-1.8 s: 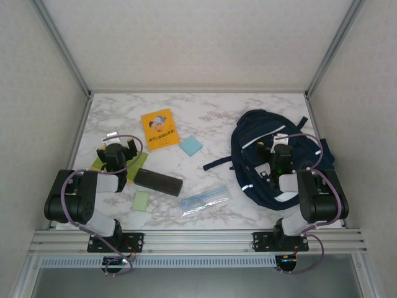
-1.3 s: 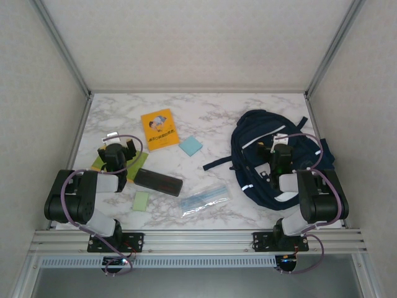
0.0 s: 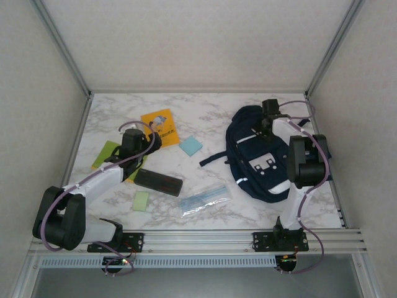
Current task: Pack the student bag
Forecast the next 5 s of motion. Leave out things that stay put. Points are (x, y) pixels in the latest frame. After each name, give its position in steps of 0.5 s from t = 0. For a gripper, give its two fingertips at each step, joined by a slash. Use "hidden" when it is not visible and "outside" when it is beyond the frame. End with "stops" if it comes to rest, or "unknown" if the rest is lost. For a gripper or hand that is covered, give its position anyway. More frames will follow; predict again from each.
navy blue backpack: (272, 153) (255, 147) (237, 140) (228, 136) (231, 133) (234, 132) (235, 130) (231, 123) (226, 114) (225, 113) (228, 115)
blue sticky note pad: (190, 146) (186, 149) (181, 153) (179, 155) (179, 155) (179, 155) (179, 155) (179, 155) hidden hidden hidden
left gripper: (153, 135)/(157, 135) (171, 138)/(174, 139) (189, 141)/(190, 143) (200, 144)/(201, 146) (201, 144)/(202, 147) (206, 145)/(207, 148) (211, 148)/(212, 151) (218, 150)/(218, 153) (226, 147)/(226, 150) (225, 140)/(226, 143) (219, 142)/(219, 146)
right gripper: (258, 132)/(256, 129) (252, 145)/(247, 135) (246, 157)/(239, 140) (246, 163)/(239, 146) (254, 161)/(251, 151) (256, 172)/(247, 157) (256, 173)/(246, 158) (251, 152)/(247, 145) (246, 134)/(243, 129) (244, 136)/(240, 131) (253, 139)/(249, 133)

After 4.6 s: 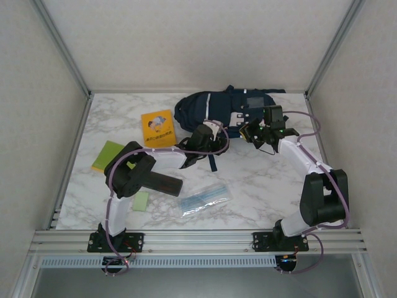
navy blue backpack: (225, 113) (228, 115) (233, 116) (237, 117) (240, 120) (241, 119) (239, 117) (238, 120) (239, 122) (231, 124) (221, 118)
left gripper: (225, 138)/(226, 142) (217, 143)/(217, 147) (220, 141)/(219, 145) (222, 144)/(221, 148) (225, 150)/(224, 154) (217, 149)/(215, 152) (213, 148)/(212, 152) (222, 147)/(218, 151) (225, 153)/(218, 158) (207, 152)/(203, 153) (210, 149)/(206, 150)
right gripper: (244, 136)/(240, 131) (255, 140)/(251, 133) (267, 139)/(256, 123) (263, 144)/(252, 127) (248, 152)/(241, 141) (241, 147)/(239, 141) (250, 142)/(244, 137) (257, 150)/(241, 133) (241, 160)/(234, 148) (244, 153)/(241, 150) (258, 132)/(255, 129)

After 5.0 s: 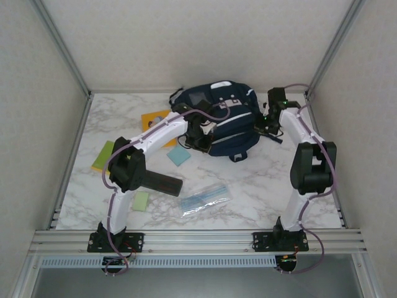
navy blue backpack: (221, 118) (223, 119) (225, 120) (228, 121) (235, 125) (243, 130) stops
left gripper: (210, 149)/(206, 150) (224, 148)/(220, 149) (225, 147)/(221, 149) (210, 144)/(206, 145) (208, 131)/(206, 133) (207, 118)/(205, 121) (189, 118)/(187, 121) (166, 122)/(164, 125) (154, 125)/(151, 130) (158, 127)/(151, 135) (158, 127)/(151, 135)
right gripper: (258, 132)/(255, 129) (258, 153)/(249, 138) (258, 161)/(249, 144) (259, 154)/(254, 146) (261, 155)/(252, 145) (263, 157)/(251, 143) (233, 149)/(224, 138) (195, 140)/(191, 133) (171, 134)/(170, 130) (168, 132)/(168, 128) (167, 129)/(167, 125)

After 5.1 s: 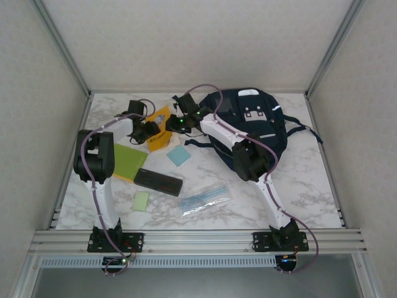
orange paperback book: (161, 130) (162, 129) (168, 127) (178, 124) (184, 123) (186, 122) (169, 103) (162, 104) (159, 106) (161, 113) (175, 114)
left gripper: (158, 127)/(151, 135) (161, 126)/(149, 139) (164, 123)/(151, 141) (171, 119)/(163, 135) (174, 119)/(170, 130) (171, 121)/(171, 124) (160, 103)/(161, 106) (154, 104)/(156, 107) (152, 108)/(153, 111) (154, 115)/(156, 118) (168, 109)/(170, 112)
right gripper: (167, 129)/(167, 125) (171, 129)/(171, 125) (176, 125)/(175, 121) (185, 120)/(184, 116) (194, 118)/(192, 115) (197, 121)/(194, 117) (198, 142)/(186, 124) (178, 145)/(171, 125) (177, 145)/(170, 125) (177, 137)/(174, 120) (187, 130)/(186, 122)

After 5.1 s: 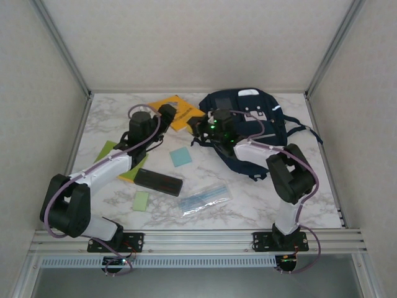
navy blue backpack: (244, 130) (244, 130) (244, 130) (244, 130) (241, 128) (236, 126) (233, 124) (232, 124) (232, 124) (231, 124) (228, 124)
orange paperback book: (177, 114) (234, 108) (259, 116) (284, 124) (294, 125) (298, 129) (269, 125) (240, 120) (239, 119) (238, 125) hidden
left gripper: (171, 107)/(174, 110) (205, 120)/(206, 124) (223, 136)/(221, 139) (240, 152)/(237, 154) (240, 145)/(237, 148) (237, 123)/(235, 127) (234, 109)/(233, 112) (232, 101)/(231, 105) (232, 102)/(231, 106) (224, 105)/(220, 111) (199, 113)/(179, 128)
right gripper: (189, 129)/(189, 123) (242, 122)/(240, 117) (266, 128)/(265, 124) (290, 135)/(290, 131) (298, 138)/(297, 134) (300, 142)/(299, 138) (275, 139)/(274, 135) (246, 132)/(245, 128) (246, 128)/(246, 125) (252, 132)/(248, 126) (241, 136)/(227, 123)

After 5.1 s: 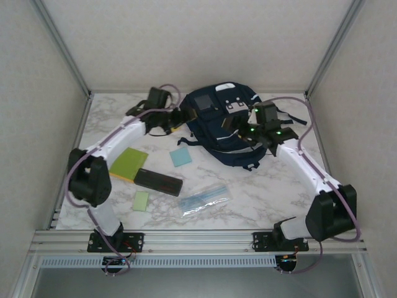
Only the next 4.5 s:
green notebook with yellow spine: (120, 161) (120, 161) (120, 161) (126, 159) (139, 149) (148, 143) stops
left gripper: (195, 114)/(174, 130) (138, 139)/(118, 164) (129, 154)/(112, 178) (134, 154)/(117, 174) (147, 145)/(129, 160) (154, 141)/(136, 156) (155, 140)/(138, 156) (154, 140)/(138, 155) (152, 142)/(138, 155) (151, 143)/(138, 155)
right gripper: (240, 136)/(224, 123) (188, 130)/(188, 125) (177, 131)/(177, 127) (174, 131)/(174, 127) (168, 133)/(168, 129) (166, 136)/(165, 132) (164, 141)/(163, 136) (165, 140)/(163, 135) (165, 139)/(163, 135) (161, 135)/(161, 131)

